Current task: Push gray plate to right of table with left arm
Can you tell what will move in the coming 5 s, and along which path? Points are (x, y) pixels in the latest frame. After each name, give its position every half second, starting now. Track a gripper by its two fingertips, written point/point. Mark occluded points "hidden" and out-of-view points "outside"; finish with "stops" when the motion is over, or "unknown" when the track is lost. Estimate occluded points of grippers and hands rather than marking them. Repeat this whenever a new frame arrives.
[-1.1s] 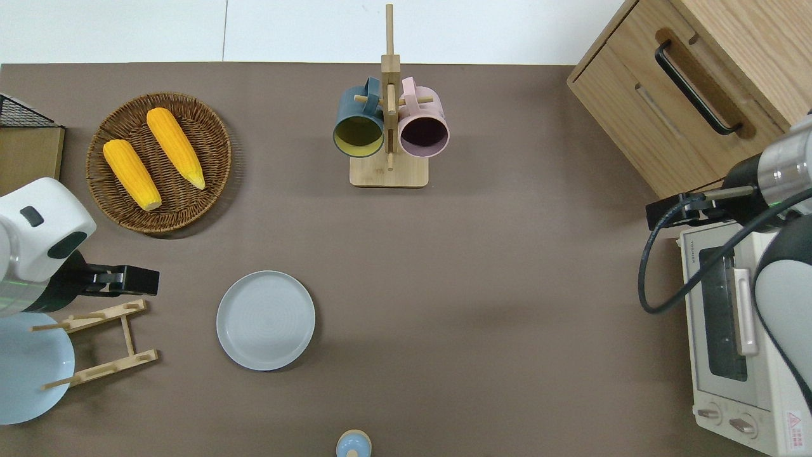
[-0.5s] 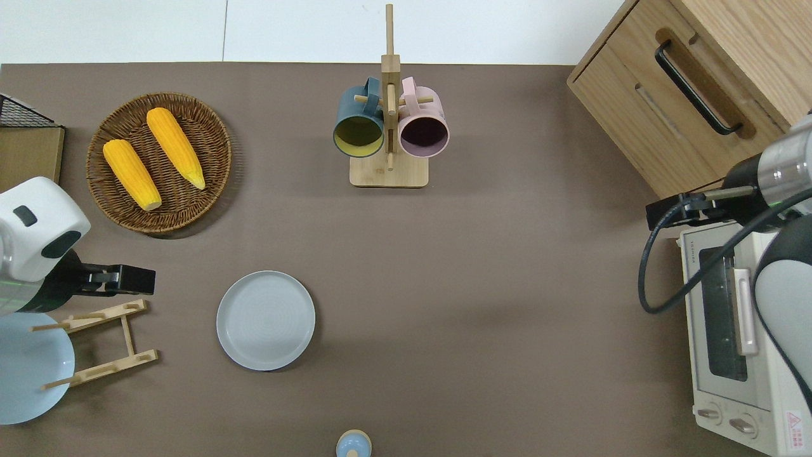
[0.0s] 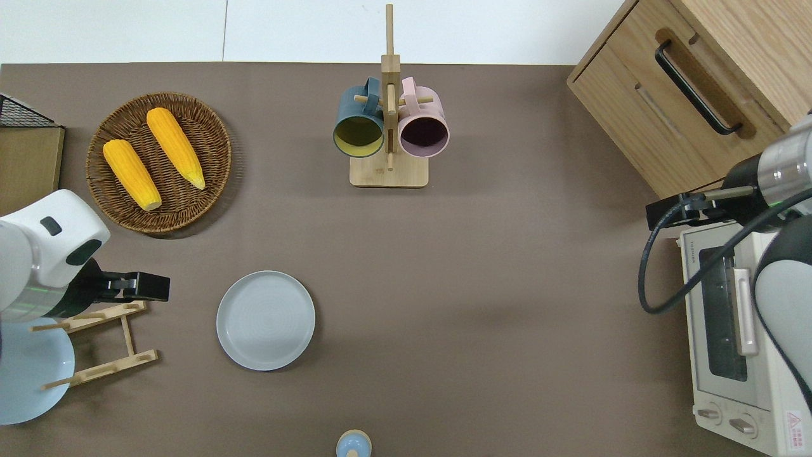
gray plate: (265, 320) (265, 320) (265, 320) (265, 320) (265, 320) (265, 320) (277, 320) (290, 320) (303, 320) (354, 321) (405, 322)
robot's left gripper: (165, 295)/(102, 297) (193, 299)/(137, 302) (214, 309)/(163, 311) (235, 322)/(188, 323) (245, 324)/(200, 324) (246, 324)/(204, 324) (230, 322)/(223, 323) (226, 321)/(226, 321) (259, 325)/(259, 325) (314, 331)/(314, 331) (360, 335)/(359, 335)

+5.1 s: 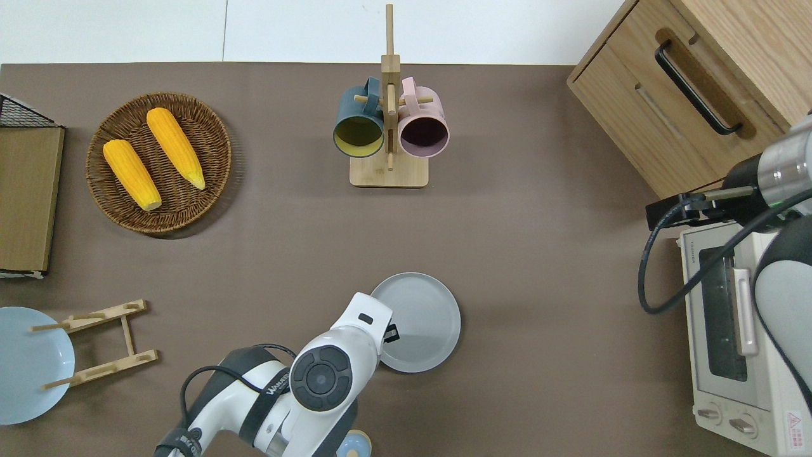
gray plate: (412, 322) (450, 321) (488, 320) (519, 319) (525, 319) stops
robot's left gripper: (366, 335)/(365, 336) (403, 338)/(402, 338) (442, 338)/(442, 338) (480, 338)/(480, 338) (499, 331)/(478, 339) (509, 326)/(468, 343) (498, 318)/(455, 335) (441, 310)/(394, 324) (364, 312)/(312, 323) (288, 311)/(233, 320) (212, 314)/(150, 318)

